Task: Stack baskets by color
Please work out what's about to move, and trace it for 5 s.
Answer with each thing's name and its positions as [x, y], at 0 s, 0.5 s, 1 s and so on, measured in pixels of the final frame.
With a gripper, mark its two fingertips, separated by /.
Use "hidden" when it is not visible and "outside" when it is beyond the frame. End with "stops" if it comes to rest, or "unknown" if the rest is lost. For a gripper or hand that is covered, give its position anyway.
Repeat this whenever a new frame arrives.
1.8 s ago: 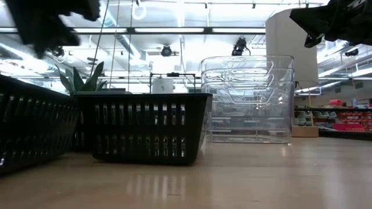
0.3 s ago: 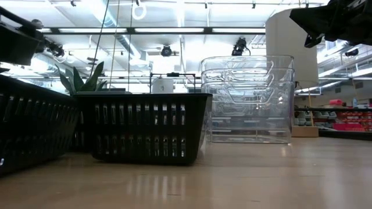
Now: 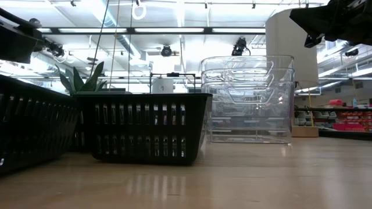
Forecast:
gray translucent bin: hidden [3, 61] [36, 30] [65, 48] [94, 67] [109, 81] [104, 90] [102, 98] [112, 107] [116, 111] [116, 111]
robot's left gripper: outside outside [55, 32]/[55, 32] [111, 25]/[111, 25] [128, 47]/[128, 47] [133, 71]/[133, 71] [127, 91]/[126, 91] [134, 99]/[131, 99] [144, 102]/[139, 106] [141, 96]/[139, 100] [138, 77]/[137, 72]

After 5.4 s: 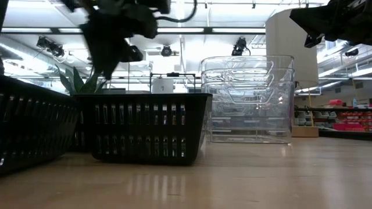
black slotted basket: [26, 123] [26, 123] [26, 123] [26, 123] [26, 123] [26, 123] [26, 123] [26, 123] [26, 123] [30, 124] [36, 125]
black slotted basket: [73, 124] [73, 124] [73, 124] [73, 123] [72, 123] [71, 120] [69, 91] [49, 24] [35, 29] [32, 71] [40, 100]
robot's left gripper: [107, 78]/[100, 73] [93, 96]/[85, 96] [106, 107]/[98, 108] [117, 114]/[108, 114] [117, 123]/[111, 124] [112, 119]/[111, 120] [106, 84]/[106, 84] [88, 23]/[87, 22] [54, 31]/[53, 29] [47, 76]/[44, 73] [86, 95]/[76, 92]

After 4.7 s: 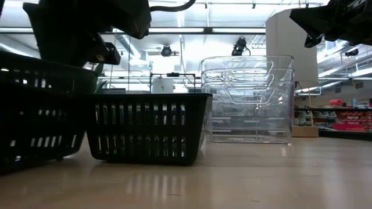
black slotted basket: [32, 125] [41, 125] [54, 124] [64, 124] [64, 124] [64, 124] [60, 124] [58, 124] [58, 124] [62, 124] [68, 124]
black slotted basket: [34, 93] [43, 109] [54, 121] [64, 121] [64, 121] [64, 121] [60, 121] [58, 121] [58, 121] [62, 121] [68, 121]
black slotted basket: [144, 128] [146, 128] [146, 128] [146, 128] [146, 128] [146, 128] [139, 99] [119, 64] [82, 67] [63, 95] [69, 114]
robot's left gripper: [63, 88]/[58, 85] [104, 96]/[93, 96] [113, 93]/[105, 97] [150, 97]/[146, 98] [177, 105]/[174, 105] [168, 130]/[164, 131] [158, 125]/[158, 126] [146, 65]/[146, 65] [115, 88]/[115, 88] [94, 108]/[93, 108] [111, 97]/[101, 94]

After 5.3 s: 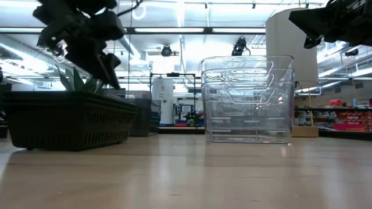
robot's left gripper: [118, 87]/[111, 83] [119, 58]/[116, 54] [103, 51]/[101, 46] [98, 58]/[97, 55] [98, 55]/[97, 53] [95, 53]/[93, 52] stops
robot's right gripper: [289, 16]/[288, 17] [289, 16]/[288, 17] [289, 16]/[288, 17] [289, 16]/[288, 17] [282, 40]/[281, 41] [280, 47]/[280, 47] stops

